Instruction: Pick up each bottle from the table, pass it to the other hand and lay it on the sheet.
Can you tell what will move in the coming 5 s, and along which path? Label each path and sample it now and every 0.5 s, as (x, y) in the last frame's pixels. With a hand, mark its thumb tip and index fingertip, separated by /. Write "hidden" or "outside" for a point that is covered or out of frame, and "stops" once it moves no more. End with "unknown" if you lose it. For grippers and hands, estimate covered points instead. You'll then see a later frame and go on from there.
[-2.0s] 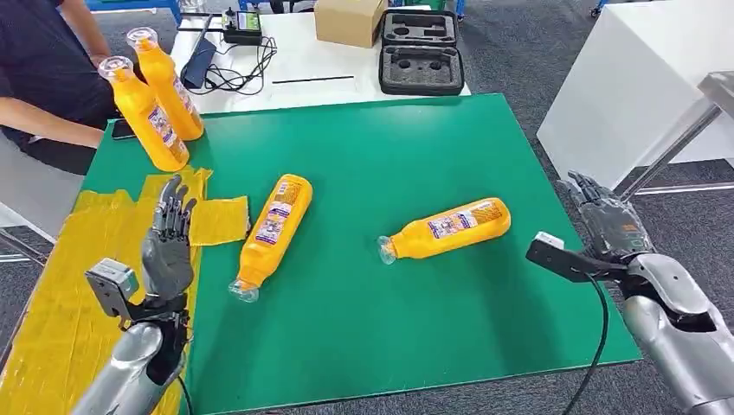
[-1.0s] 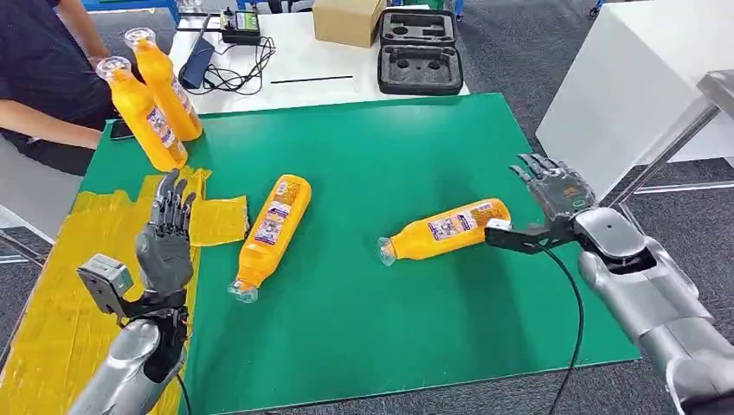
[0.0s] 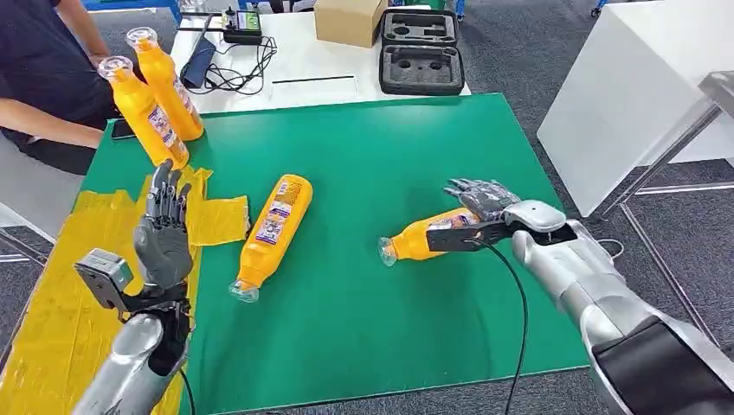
orange juice bottle: (447, 229) (450, 235) (455, 243) (457, 243) (458, 243) (469, 245) (479, 248) (480, 248) (480, 249) (479, 249) (452, 232)
left robot hand: (188, 186)/(169, 160) (179, 181)/(159, 156) (177, 185)/(157, 160) (175, 187)/(155, 163) (173, 189)/(153, 165) (162, 200)/(139, 177) (149, 211)/(123, 188) (142, 213)/(117, 190) (139, 208)/(113, 185) (139, 209)/(113, 187) (172, 226)/(146, 188)
right robot hand: (464, 227)/(444, 189) (473, 249)/(452, 211) (478, 257)/(458, 220) (480, 257)/(459, 221) (481, 258)/(460, 221) (492, 259)/(473, 222) (503, 261)/(486, 222) (504, 262)/(489, 223) (503, 263)/(494, 228) (502, 263)/(495, 229) (474, 253)/(470, 213)
human hand on the left: (123, 134)/(132, 146) (123, 134)/(132, 146) (123, 134)/(132, 146) (123, 134)/(132, 146) (123, 134)/(132, 146) (81, 68)/(97, 73) (35, 1)/(57, 0) (24, 1)/(46, 0) (28, 8)/(53, 7) (40, 21)/(64, 24) (65, 49)/(85, 54)
human hand on the right: (104, 65)/(117, 76) (104, 65)/(117, 76) (104, 65)/(117, 76) (104, 65)/(117, 76) (104, 65)/(117, 76) (90, 39)/(93, 47) (72, 12)/(65, 18) (62, 10)/(55, 17) (61, 17)/(54, 25) (57, 19)/(58, 35) outside

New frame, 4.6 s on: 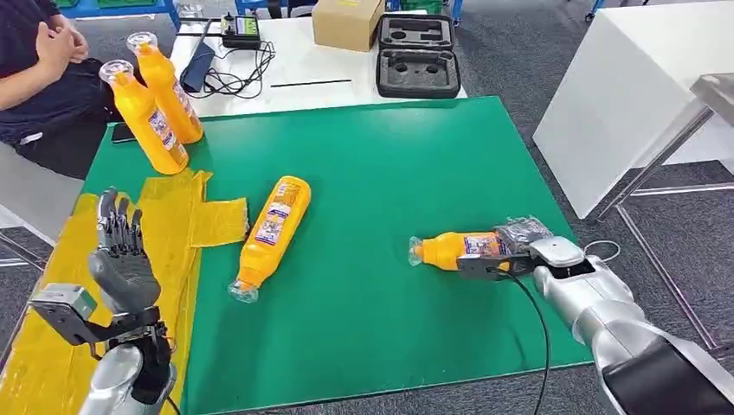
orange juice bottle: (479, 249) (445, 228) (411, 207) (377, 186) (330, 186) (283, 186) (266, 186) (249, 190) (213, 229) (184, 267) (166, 290)
left robot hand: (139, 210)/(114, 188) (180, 230)/(154, 188) (221, 250)/(194, 189) (263, 269)/(234, 189) (273, 273)/(238, 194) (282, 276)/(242, 200) (282, 275)/(236, 200) (275, 274)/(220, 204) (248, 288)/(197, 200) (230, 301)/(182, 200) (226, 309)/(175, 207)
right robot hand: (502, 263)/(494, 229) (467, 250)/(463, 209) (432, 238)/(432, 190) (397, 226)/(401, 170) (356, 226)/(360, 172) (316, 227)/(318, 175) (295, 227)/(302, 178) (279, 232)/(289, 183) (257, 269)/(259, 209) (243, 302)/(234, 236) (236, 320)/(219, 252)
human hand on the left: (42, 24)/(67, 28) (70, 56)/(90, 61) (98, 88)/(114, 95) (126, 119)/(138, 128) (127, 117)/(139, 126) (128, 114)/(140, 124) (128, 115)/(139, 125) (117, 128)/(126, 141) (116, 138)/(123, 153) stops
human hand on the right: (56, 20)/(58, 37) outside outside outside outside outside outside (94, 58)/(110, 68) (104, 56)/(123, 64) outside outside

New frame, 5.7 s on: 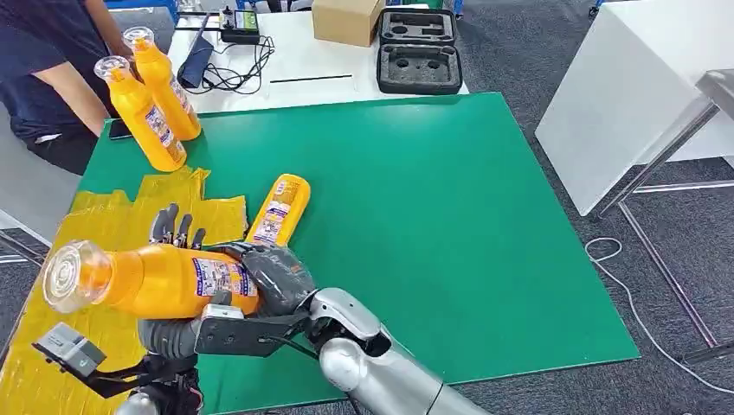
orange juice bottle: (159, 282) (158, 289) (156, 288) (183, 296) (161, 303) (152, 293) (144, 284) (145, 282) (156, 289) stops
left robot hand: (222, 293)/(172, 205) (214, 296)/(174, 214) (213, 289)/(193, 250) (233, 316)/(212, 253) (218, 303)/(183, 264) (197, 304)/(178, 255) (176, 305)/(172, 246) (172, 305)/(174, 246) (182, 310)/(184, 255) (187, 314)/(189, 259) (202, 310)/(187, 247)
right robot hand: (227, 316)/(209, 248) (222, 323)/(210, 258) (222, 323)/(210, 257) (239, 329)/(229, 266) (327, 336)/(320, 253) (368, 329)/(334, 251) (409, 323)/(348, 250) (426, 310)/(348, 243) (423, 291)/(342, 232) (422, 276)/(342, 222) (419, 272)/(341, 224)

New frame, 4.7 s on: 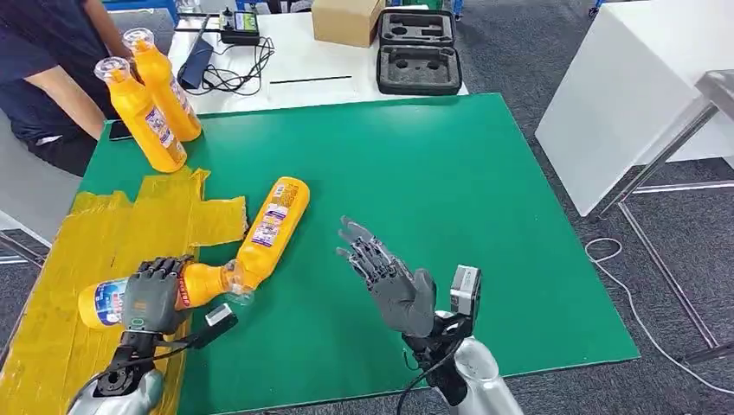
orange juice bottle: (161, 292) (159, 294) (156, 298) (150, 296) (127, 280) (103, 265) (88, 187) (68, 120) (80, 118) (93, 115) (105, 112)
left robot hand: (188, 314)/(188, 258) (205, 310)/(183, 246) (184, 312)/(148, 254) (127, 294)/(69, 236) (114, 280)/(64, 214) (101, 266)/(60, 193) (94, 233)/(60, 152) (97, 218)/(62, 139) (104, 209)/(70, 150) (111, 201)/(79, 161) (118, 193)/(87, 172)
right robot hand: (422, 271)/(343, 218) (416, 271)/(339, 225) (411, 264)/(335, 220) (410, 256)/(344, 211) (416, 221)/(380, 175) (421, 186)/(415, 140) (451, 193)/(446, 140) (458, 207)/(453, 151) (472, 235)/(468, 174) (486, 263)/(482, 196) (500, 291)/(497, 219)
human hand on the left: (122, 138)/(128, 151) (120, 143)/(127, 157) (114, 139)/(122, 153) (87, 135)/(96, 152) (77, 196)/(76, 223) (67, 258)/(56, 295) (55, 164)/(45, 203) (53, 126)/(58, 155) (50, 104)/(52, 129) (48, 81)/(45, 104) (46, 58)/(39, 78)

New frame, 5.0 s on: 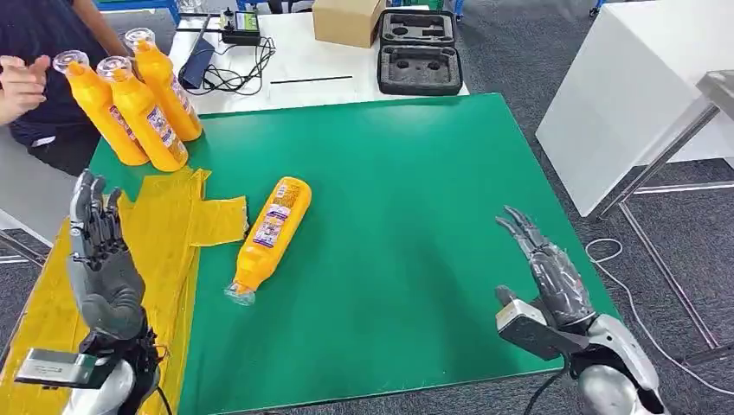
orange juice bottle: (105, 112) (141, 172) (197, 206) (265, 203) (304, 204) (312, 218) (233, 207) (99, 143) (83, 116) (102, 118) (102, 119)
orange juice bottle: (270, 238) (270, 238) (291, 242) (334, 251) (363, 259) (386, 279) (408, 306) (406, 306) (399, 299) stops
left robot hand: (118, 193)/(87, 172) (130, 185)/(101, 165) (132, 179)/(102, 158) (125, 171)/(95, 150) (131, 160)/(103, 140) (137, 148)/(111, 125) (147, 146)/(121, 121) (147, 148)/(121, 123) (137, 150)/(112, 126) (125, 160)/(99, 138) (123, 167)/(97, 145)
right robot hand: (500, 291)/(497, 219) (505, 280)/(512, 207) (514, 267)/(523, 193) (516, 247)/(519, 176) (500, 222)/(502, 156) (475, 205)/(471, 144) (447, 218)/(429, 171) (433, 230)/(411, 185) (421, 263)/(389, 199) (404, 295)/(358, 231) (400, 305)/(349, 254)
human hand on the left: (46, 58)/(39, 78) (80, 127)/(74, 145) (142, 169)/(134, 184) (218, 171)/(210, 186) (253, 173)/(255, 191) (258, 181)/(260, 205) (171, 177)/(173, 195) outside (71, 71)/(80, 62) (55, 35)/(76, 52) (83, 86)/(99, 108)

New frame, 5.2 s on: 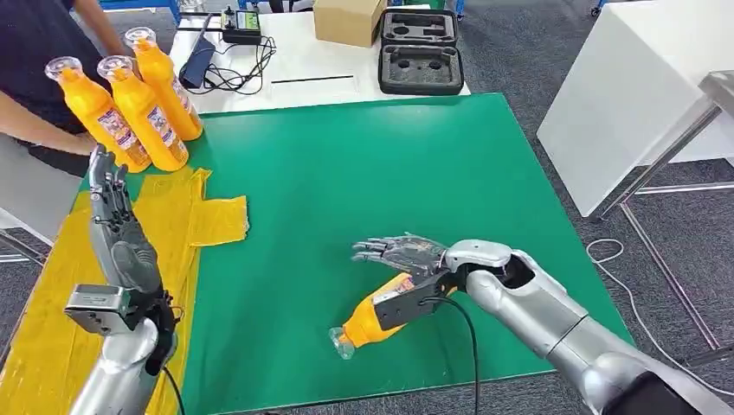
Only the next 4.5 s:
orange juice bottle: (399, 301) (400, 303) (400, 303) (407, 303) (406, 302) (398, 298) (397, 290) (401, 258) (396, 223) (372, 182)
left robot hand: (124, 167)/(99, 146) (122, 158)/(94, 136) (116, 159)/(89, 136) (113, 162)/(86, 139) (109, 165)/(81, 142) (109, 162)/(81, 140) (123, 164)/(97, 141) (181, 185)/(161, 160) (183, 205)/(161, 174) (198, 242)/(173, 185)
right robot hand: (404, 305)/(352, 257) (413, 310)/(367, 263) (440, 311)/(395, 262) (467, 312)/(420, 261) (460, 304)/(417, 253) (450, 300)/(414, 256) (448, 295)/(416, 252) (452, 276)/(430, 229) (448, 251)/(434, 199) (413, 228)/(415, 169)

